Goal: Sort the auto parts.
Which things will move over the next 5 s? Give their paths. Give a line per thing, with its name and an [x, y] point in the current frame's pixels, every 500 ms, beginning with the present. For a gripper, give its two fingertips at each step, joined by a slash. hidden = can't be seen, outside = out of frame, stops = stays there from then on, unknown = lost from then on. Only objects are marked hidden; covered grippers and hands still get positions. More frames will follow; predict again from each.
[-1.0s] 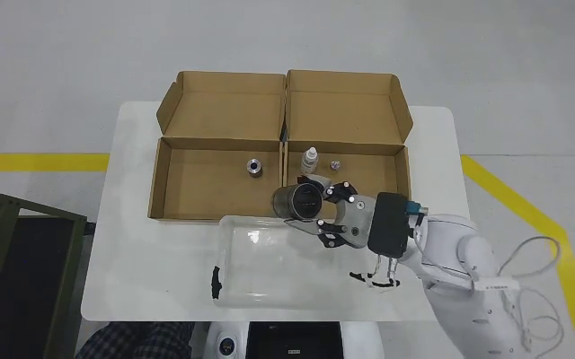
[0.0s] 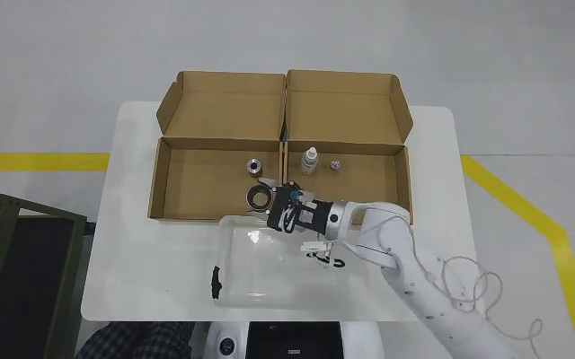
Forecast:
dark metal cylindrical sleeve: [260, 198] [247, 188] hidden hidden hidden hidden [258, 191] stops
robot's right gripper: [249, 212]/[259, 184] [239, 201]/[248, 176] [242, 196]/[249, 173] [243, 197]/[251, 175] [245, 199]/[252, 177] [244, 198]/[253, 171] [240, 196]/[252, 161] [280, 207]/[299, 166] [331, 219]/[372, 166] [385, 224]/[441, 182] [405, 239]/[466, 202]

